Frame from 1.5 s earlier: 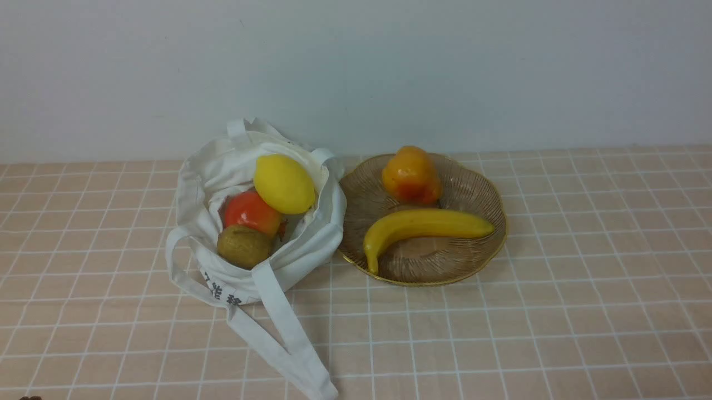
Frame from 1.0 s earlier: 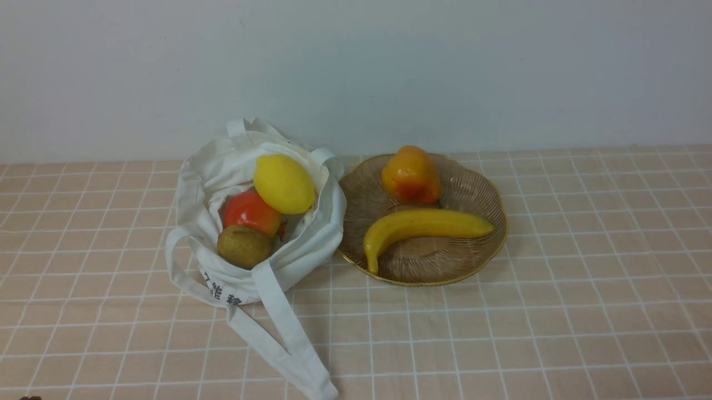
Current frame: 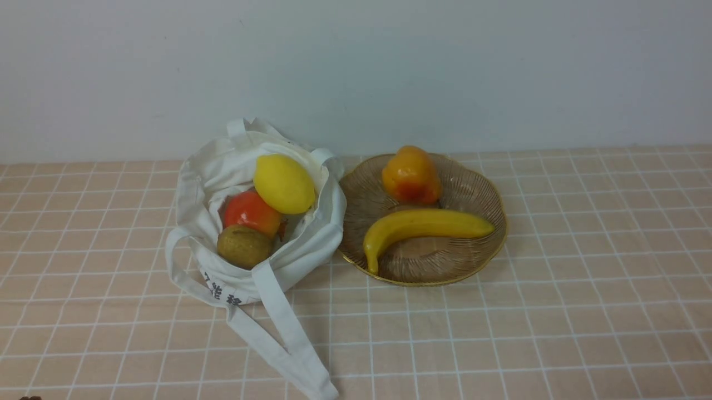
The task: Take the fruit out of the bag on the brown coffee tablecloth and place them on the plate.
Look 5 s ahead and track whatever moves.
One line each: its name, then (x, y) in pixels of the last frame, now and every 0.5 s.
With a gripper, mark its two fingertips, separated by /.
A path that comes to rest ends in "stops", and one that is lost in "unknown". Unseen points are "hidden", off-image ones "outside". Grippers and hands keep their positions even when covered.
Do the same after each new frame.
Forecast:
yellow lemon: (285, 184) (285, 184) (285, 184) (285, 184) (285, 184) (286, 184) (292, 185) (291, 186) (288, 181) (255, 147) (329, 151)
robot's left gripper: outside (122, 399)/(122, 399) (90, 354)/(90, 354) (139, 351)/(139, 351) (165, 223)/(186, 218) (233, 175)/(272, 156) (267, 173)/(297, 157) (263, 171)/(295, 160) (275, 170)/(301, 163) (238, 132)/(266, 124) (328, 132)/(360, 126)

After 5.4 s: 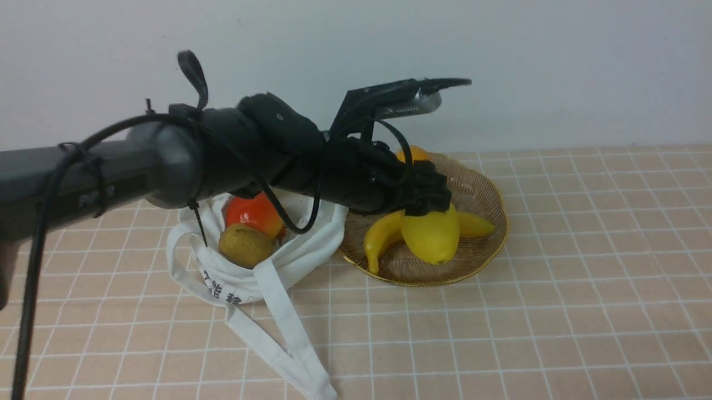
yellow lemon: (431, 231) (419, 248) stops
robot's left gripper: (410, 198)/(444, 199) (394, 209)/(443, 208) (434, 150)/(457, 154) (188, 174)/(188, 174) (47, 351)/(47, 351) (83, 386)/(83, 386) outside outside outside stops

